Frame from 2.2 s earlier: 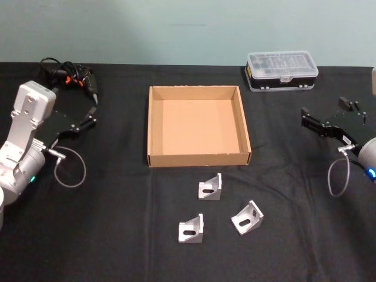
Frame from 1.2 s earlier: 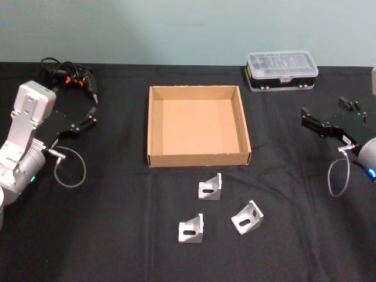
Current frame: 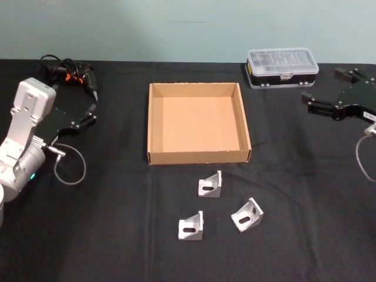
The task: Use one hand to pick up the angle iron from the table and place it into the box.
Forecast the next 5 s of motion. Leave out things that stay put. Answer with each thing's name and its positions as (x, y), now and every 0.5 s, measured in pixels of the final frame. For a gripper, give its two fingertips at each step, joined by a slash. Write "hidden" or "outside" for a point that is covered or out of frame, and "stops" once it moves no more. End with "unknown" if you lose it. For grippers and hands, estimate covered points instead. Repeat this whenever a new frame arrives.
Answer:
robot's right gripper: (305, 99)/(336, 76) (301, 115)/(324, 82) (294, 156)/(303, 119) (286, 185)/(287, 146) (279, 206)/(273, 166) (270, 219)/(261, 178) (268, 227)/(256, 187) (265, 234)/(252, 194) (263, 234)/(249, 195) (259, 235)/(246, 197) (257, 231)/(248, 202)

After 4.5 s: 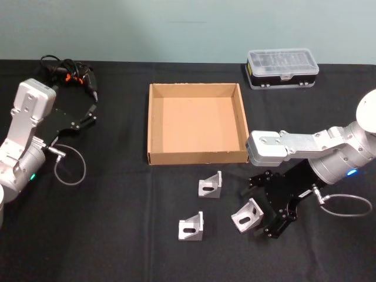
silver angle bracket: (247, 217) (247, 216) (246, 214) (243, 187) (239, 130) (230, 102) (214, 103) (208, 101) (210, 107) stops
robot's right gripper: (259, 235)/(246, 197) (257, 231)/(248, 202) (256, 224)/(250, 205) (251, 201)/(246, 182) (245, 140)/(246, 121) (233, 112)/(239, 95) (217, 114)/(222, 99) (211, 109)/(217, 95) (212, 114)/(219, 96) (209, 115)/(221, 87) (216, 85)/(235, 56)

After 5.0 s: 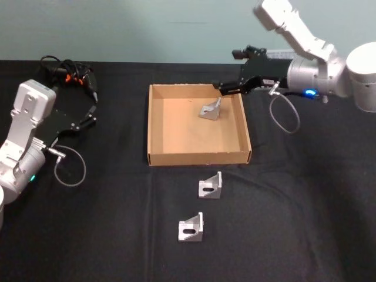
robot's right gripper: (216, 85)/(235, 56) (226, 91)/(248, 59) (223, 140)/(238, 105) (228, 185)/(236, 148) (234, 196)/(241, 160) (228, 199)/(236, 164) (217, 200)/(225, 166) (211, 202)/(218, 168) (212, 202)/(220, 169) (212, 195)/(217, 174) (214, 193)/(218, 178)

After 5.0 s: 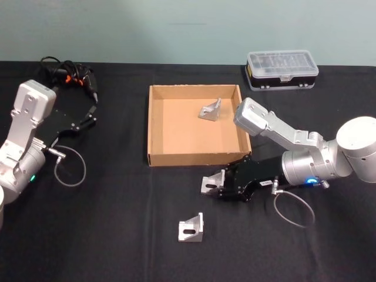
silver angle bracket: (213, 183) (212, 149) (214, 121) (216, 120) (219, 126) (218, 138) stops
robot's right gripper: (214, 193)/(218, 177) (211, 162)/(215, 147) (215, 127)/(222, 113) (214, 130)/(222, 118) (219, 134)/(227, 121) (217, 140)/(234, 116) (217, 130)/(237, 105) (222, 110)/(245, 85) (217, 142)/(235, 112) (210, 196)/(221, 160) (205, 234)/(212, 194)

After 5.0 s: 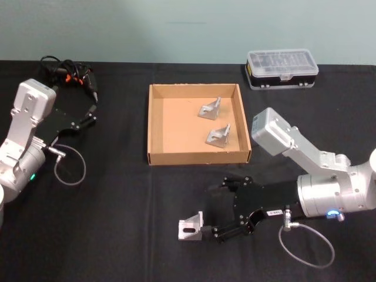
silver angle bracket: (191, 229) (191, 229) (191, 229) (191, 229) (191, 229) (191, 229) (190, 221) (189, 183) (191, 141) (191, 110) (183, 122)
robot's right gripper: (205, 232)/(212, 192) (203, 242)/(209, 201) (200, 246)/(205, 206) (194, 249)/(199, 209) (192, 250)/(196, 210) (191, 241)/(195, 216) (192, 236)/(195, 218) (188, 189)/(193, 172) (196, 121)/(205, 107) (187, 118)/(197, 105) (180, 130)/(189, 118)

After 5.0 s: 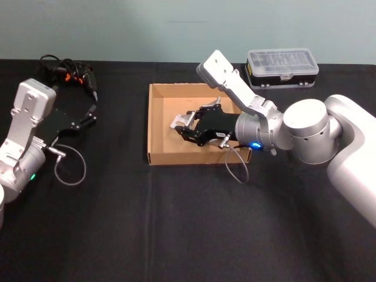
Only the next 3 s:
silver angle bracket: (183, 122) (178, 132) stops
robot's right gripper: (180, 130)/(189, 118) (175, 135)/(189, 116) (175, 133)/(196, 107) (209, 97)/(238, 76) (262, 106)/(295, 91) (271, 110)/(305, 97) (270, 110)/(305, 97)

